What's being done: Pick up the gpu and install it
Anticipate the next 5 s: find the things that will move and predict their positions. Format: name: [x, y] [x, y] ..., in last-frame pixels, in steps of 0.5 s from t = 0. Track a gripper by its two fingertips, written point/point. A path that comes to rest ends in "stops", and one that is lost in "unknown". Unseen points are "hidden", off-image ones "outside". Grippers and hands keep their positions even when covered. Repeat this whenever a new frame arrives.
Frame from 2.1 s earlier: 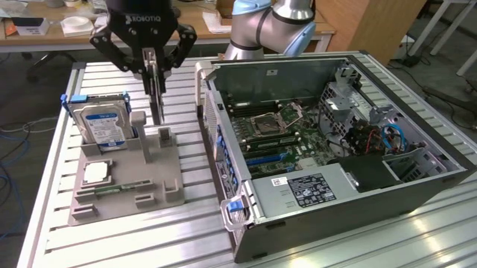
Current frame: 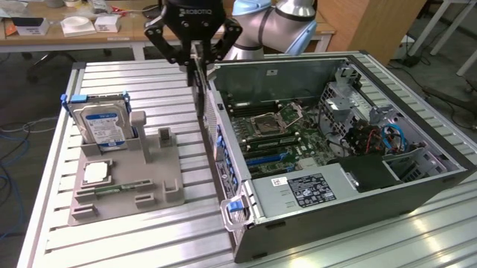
graphics card: [199, 81] [214, 80] [227, 78] [240, 77] [253, 76] [265, 75] [278, 74] [290, 73] [301, 73] [310, 72] [311, 72]
gripper: [201, 85]/[190, 86] [215, 83]/[205, 84] [228, 82]/[218, 83] [241, 81]/[231, 82] [253, 80]/[244, 81] [265, 79]/[256, 80] [277, 78]/[268, 79] [288, 77]/[279, 78] [299, 76]/[290, 77] [309, 75]/[301, 76] [311, 75]/[303, 75]

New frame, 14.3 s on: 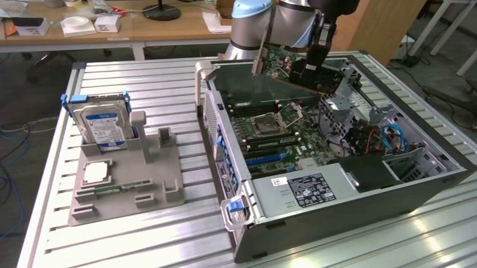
graphics card: [297, 69] [297, 70] [296, 70] [296, 71] [295, 72] [295, 73] [294, 74] [294, 75] [294, 77] [293, 80] [292, 82]

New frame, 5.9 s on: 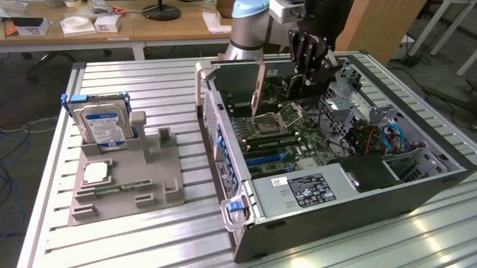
graphics card: [290, 87] [288, 90] [287, 94] [284, 98] [282, 102] [279, 107] [277, 112] [276, 117] [275, 121] [274, 126] [274, 131]
gripper: [299, 87]/[303, 92] [298, 91]/[302, 97] [295, 97]/[299, 103] [293, 101]/[296, 106] [292, 104]/[295, 110] [290, 108]/[293, 114] [284, 112]/[287, 118] [286, 119]/[290, 125] [284, 123]/[288, 129] [282, 127]/[285, 133] [282, 131]/[285, 137]

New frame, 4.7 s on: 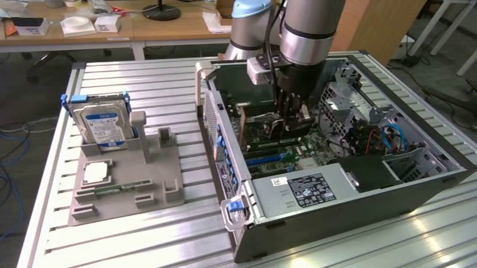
graphics card: [274, 128] [273, 132] [272, 136] [270, 138] [269, 141] [267, 143] [266, 145] [266, 146] stops
gripper: [282, 128]/[285, 134] [282, 132]/[285, 138] [281, 136]/[284, 142] [277, 139]/[280, 145] [276, 141]/[279, 147] [274, 143]/[277, 149] [273, 144]/[276, 150] stops

